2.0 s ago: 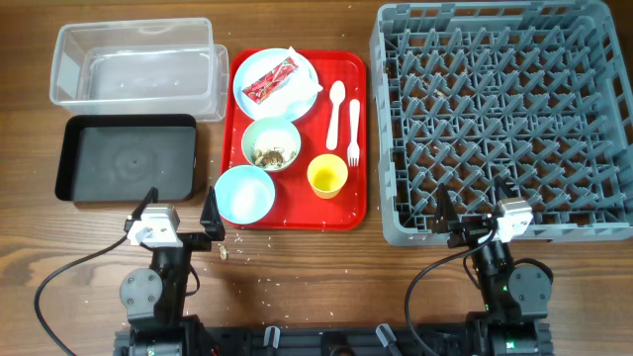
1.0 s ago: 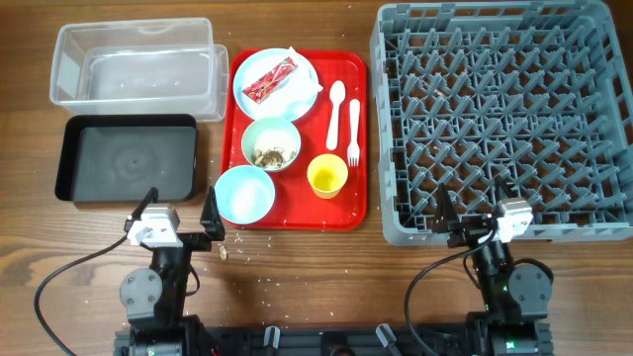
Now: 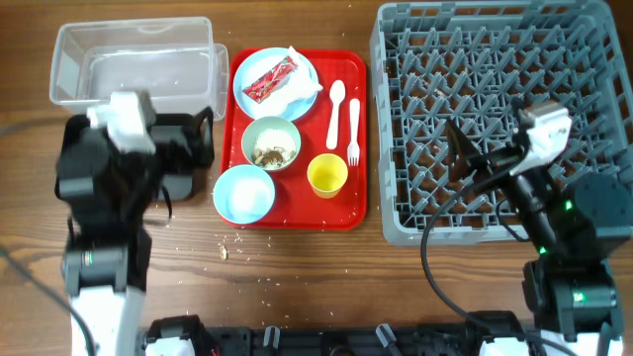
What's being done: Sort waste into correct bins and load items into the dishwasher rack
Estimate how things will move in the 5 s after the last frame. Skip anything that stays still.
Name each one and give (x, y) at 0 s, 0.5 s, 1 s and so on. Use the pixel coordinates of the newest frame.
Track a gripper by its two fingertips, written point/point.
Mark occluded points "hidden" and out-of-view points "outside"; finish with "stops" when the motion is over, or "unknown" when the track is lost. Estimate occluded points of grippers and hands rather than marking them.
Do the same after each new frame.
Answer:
red wrapper: (270, 79) (270, 79) (269, 79) hidden (185, 79) stops
white napkin: (287, 86) (287, 86) (289, 82) (248, 57) (191, 66) (172, 82) stops
robot's left gripper: (154, 112)/(208, 114) (238, 68)/(280, 78) (255, 80)/(289, 94) (270, 82)/(271, 82) (145, 58)/(186, 49) (197, 90)/(247, 85) (283, 139)/(317, 137) (299, 144)/(299, 144) (293, 153)/(294, 153) (293, 135)/(299, 134) (300, 154)/(321, 156)
robot's right gripper: (448, 122)/(511, 100) (431, 109)/(483, 93) (418, 113)/(464, 108) stops

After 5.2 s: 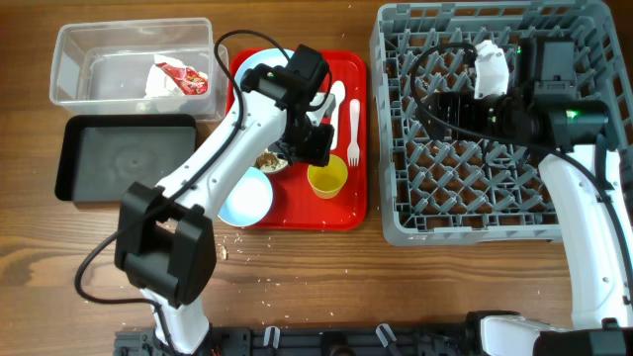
yellow cup: (327, 176) (333, 150) (346, 93) (351, 99) (385, 127) (429, 174) (425, 189) stops
robot's left gripper: (308, 158)/(327, 163) (321, 165)/(321, 165) (327, 100)/(327, 100) (343, 108)/(343, 108) (339, 108)/(340, 102) (280, 119)/(298, 116) (278, 120)/(295, 118) (152, 113)/(172, 103) (143, 120)/(162, 108) stops
robot's right gripper: (418, 112)/(464, 108) (417, 113)/(463, 109) (379, 113)/(395, 91) (359, 110)/(371, 88) (369, 106)/(383, 97) (429, 181)/(463, 187) (408, 178)/(452, 184) (278, 173)/(300, 166) (268, 195)/(287, 190) (256, 193)/(272, 190) (258, 194)/(265, 193)

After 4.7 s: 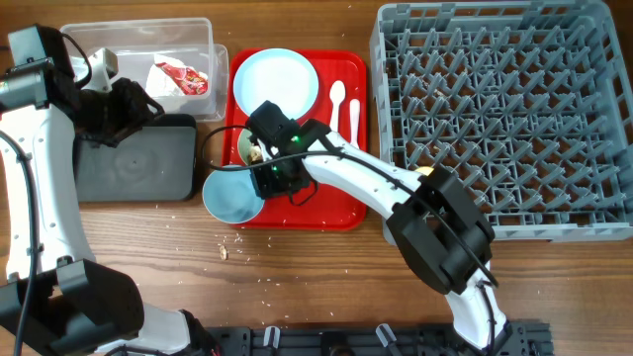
light blue bowl: (233, 195) (232, 199) hidden hidden (420, 42) (406, 59) stops
green bowl: (267, 146) (267, 146) (270, 151) (271, 152) (271, 152) (271, 152) (271, 152) (271, 152) (270, 153) (268, 155) (219, 147)
rice and food scraps: (268, 151) (268, 151) (271, 156) (272, 158) (272, 158) (272, 158) (272, 158) (272, 158) (271, 159) (269, 161) (221, 164)
robot's left gripper: (144, 124)/(164, 112) (144, 124)/(164, 112) (144, 124)/(164, 112) (143, 125)/(164, 112) (138, 116)/(161, 104) (138, 116)/(160, 104) (264, 122)/(291, 122) (294, 147)/(309, 149) (299, 154)/(304, 155) (294, 164)/(294, 164) (197, 128)/(197, 128)
robot's right gripper: (258, 193)/(268, 191) (261, 196)/(261, 196) (392, 69)/(393, 69) (449, 8)/(449, 8) (428, 29)/(430, 25) (378, 28)/(398, 9) (481, 49)/(544, 55) (475, 65)/(533, 74) (471, 74)/(527, 83) stops

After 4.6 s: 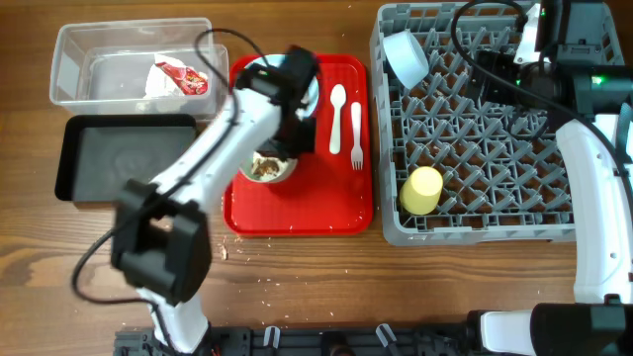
green bowl: (268, 155) (206, 145) (144, 135) (125, 129) (134, 125) (159, 127) (251, 152) (289, 162) (290, 163) (319, 140) (379, 94)
rice and food scraps: (269, 161) (208, 165) (148, 169) (123, 171) stops
robot's left gripper: (296, 156)/(297, 156) (173, 127)/(173, 127) (130, 124)/(130, 124) (89, 113)/(89, 113) (118, 124)/(118, 124) (144, 100)/(144, 100) (304, 153)/(304, 153) (263, 129)/(273, 127) (154, 115)/(188, 95) (147, 119)/(192, 92) (147, 119)/(192, 92)
robot's right gripper: (471, 75)/(527, 84) (471, 75)/(527, 84) (471, 75)/(527, 84) (470, 79)/(526, 88) (470, 80)/(526, 88) (470, 80)/(526, 88) (464, 78)/(519, 86) (401, 74)/(445, 78) (307, 150)/(332, 146) (317, 157)/(317, 157) (478, 80)/(479, 80)

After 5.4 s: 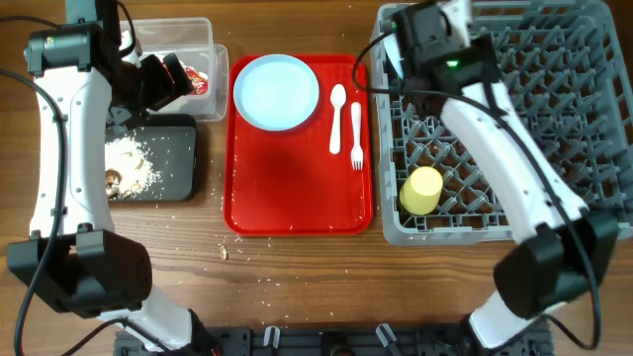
green bowl: hidden (455, 96) (445, 101) (421, 122) (413, 131) stops
light blue plate: (276, 93) (276, 93) (276, 93) (276, 93) (276, 93) (276, 93) (276, 96) (277, 109) (396, 61) (470, 37) hidden
robot's right gripper: (494, 57)/(494, 57) (463, 82)/(463, 82) (446, 90)/(446, 90) (403, 113)/(424, 88) (297, 94)/(339, 61) (287, 97)/(321, 98) (303, 117)/(316, 120) (321, 132)/(321, 132) (491, 25)/(491, 25) (508, 37)/(508, 37) (512, 47)/(512, 47)

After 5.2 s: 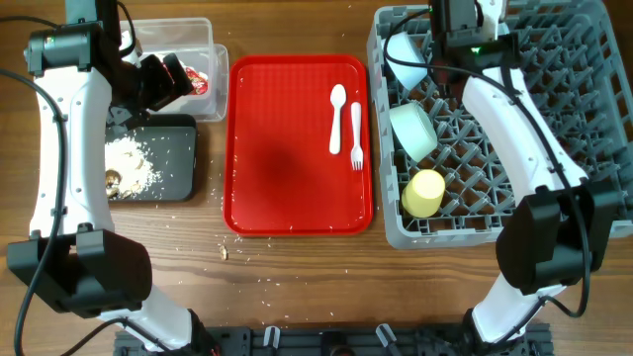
white plastic spoon: (337, 119) (337, 119) (337, 119) (337, 119) (337, 119) (337, 119) (334, 119) (331, 123) (370, 130) (486, 133) (463, 172)
robot's right gripper: (512, 54)/(512, 54) (512, 42)/(513, 42) (491, 40)/(491, 40) (453, 57)/(492, 46) (323, 44)/(357, 37) (320, 107)/(344, 112) (333, 111)/(335, 111) (333, 128)/(334, 128) (339, 98)/(340, 97) (484, 113)/(486, 113) (459, 146)/(473, 146)

